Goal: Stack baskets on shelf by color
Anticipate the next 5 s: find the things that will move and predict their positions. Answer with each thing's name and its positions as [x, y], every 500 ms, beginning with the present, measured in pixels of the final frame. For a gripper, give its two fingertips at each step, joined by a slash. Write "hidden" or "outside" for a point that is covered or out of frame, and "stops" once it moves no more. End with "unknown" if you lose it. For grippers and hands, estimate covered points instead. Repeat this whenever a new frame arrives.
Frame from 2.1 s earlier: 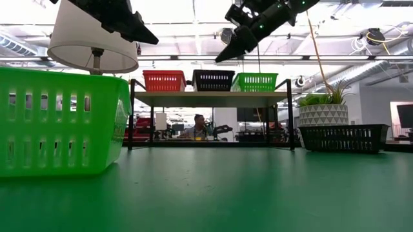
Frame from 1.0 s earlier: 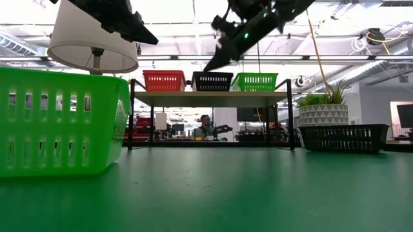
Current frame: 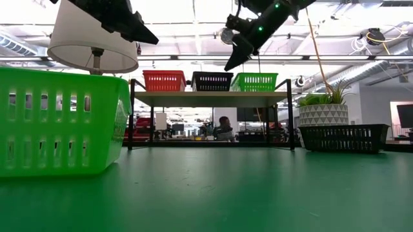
robot's left gripper: [158, 41]/[154, 38] [159, 40]/[155, 36] [161, 36]/[158, 32] [161, 36]/[157, 32] [161, 36]/[158, 32] [162, 22]/[158, 16] [161, 6]/outside [160, 4]/outside [159, 5]/outside [154, 3]/outside [155, 4]/outside
robot's right gripper: [227, 69]/[227, 69] [218, 60]/[218, 60] [204, 71]/[204, 71] [198, 67]/[199, 67] [214, 26]/[214, 26] outside outside outside outside outside outside

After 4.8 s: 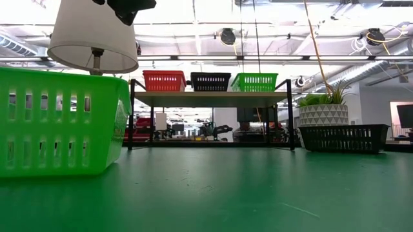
green plastic basket: hidden [408, 124] [387, 110] [336, 62] [282, 45] [265, 32] [254, 39] [250, 57] [250, 71] [252, 74] [253, 76]
robot's left gripper: [154, 3]/outside [155, 5]/outside [153, 10]/[146, 2] [151, 14]/[144, 6] [150, 12]/[143, 3] [148, 10]/[141, 1] [151, 22]/[144, 14] [155, 33]/[148, 26] stops
robot's right gripper: outside outside outside outside [303, 11]/[303, 11] [274, 1]/[274, 1] [262, 21]/[262, 21] [256, 43]/[256, 43] [257, 57]/[257, 57] [259, 61]/[259, 61] [260, 63]/[260, 63]

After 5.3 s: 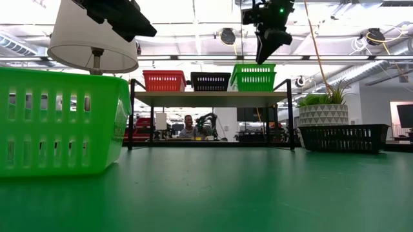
robot's left gripper: [155, 33]/[148, 26] [155, 32]/[148, 24] [157, 28]/[151, 20] [164, 16]/[158, 7] [157, 26]/[150, 18] [157, 27]/[151, 18] [159, 24]/[153, 16] [159, 24]/[153, 16] [159, 24]/[153, 15] [161, 20]/[155, 11] [161, 20]/[155, 11]
robot's right gripper: [260, 62]/[259, 60] [257, 42]/[256, 38] [281, 9]/[279, 11] [345, 66]/[337, 64] [375, 75]/[364, 75] [385, 90]/[371, 89] [389, 109]/[373, 107] [394, 122]/[389, 122] [398, 120]/[397, 120] [383, 114]/[374, 112] [382, 120]/[368, 115]

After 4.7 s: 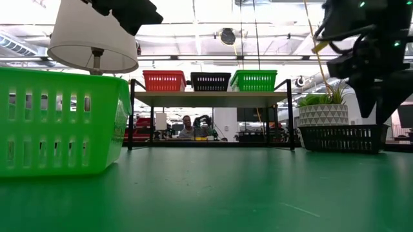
black plastic basket: [344, 138] [348, 139] [356, 139] [358, 139] [360, 139] [363, 133] [361, 105] [324, 84] [293, 73] [275, 66] [273, 64]
robot's left gripper: [161, 20]/[155, 11] [161, 20]/[155, 12] [161, 20]/[155, 11] [161, 20]/[155, 11] [161, 19]/[155, 11] outside outside outside outside [267, 19]/[273, 12] [275, 24]/[274, 23]
robot's right gripper: [379, 115]/[366, 110] [383, 121]/[370, 118] [384, 120]/[384, 120] [384, 104]/[372, 109] [389, 111]/[374, 111] [373, 119]/[372, 119] [364, 71]/[364, 72] [323, 27]/[322, 28] [294, 32]/[293, 32] [290, 28]/[289, 28] [300, 21]/[299, 21]

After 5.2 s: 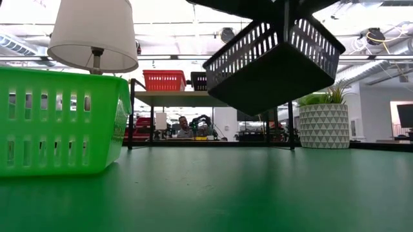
black plastic basket: [273, 64] [269, 56] [272, 53] [264, 48] [255, 43] [258, 40] [267, 40] [266, 43] [257, 43] [248, 43] [239, 37]
robot's left gripper: [278, 20]/[276, 19] [274, 1]/outside [269, 13]/[269, 13] [271, 23]/[269, 23] [260, 17]/[259, 17] [248, 19]/[247, 20] [252, 25]/[249, 27] outside outside [235, 31]/[241, 24] [237, 21]/[237, 20]
robot's right gripper: [298, 16]/[297, 17] [298, 9]/[297, 9] [311, 1]/[310, 2] [312, 1]/[310, 1] outside outside [331, 5]/[328, 6] [316, 5]/[315, 6] [275, 19]/[274, 20] [266, 24]/[266, 24] outside

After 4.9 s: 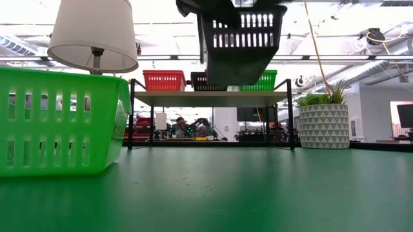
black plastic basket: [241, 44] [234, 9] [222, 14] [214, 44] [212, 55] [214, 61] [210, 68] [209, 74] [210, 78] stops
robot's left gripper: [237, 25]/[238, 24] outside outside [212, 33]/[212, 33] [209, 45]/[209, 45] [211, 52]/[211, 52] [208, 62]/[208, 62] [207, 63]/[207, 63] [208, 54]/[209, 53] [197, 43]/[197, 40] [162, 22]/[158, 16]
robot's right gripper: [261, 11]/[260, 12] outside outside outside outside stops

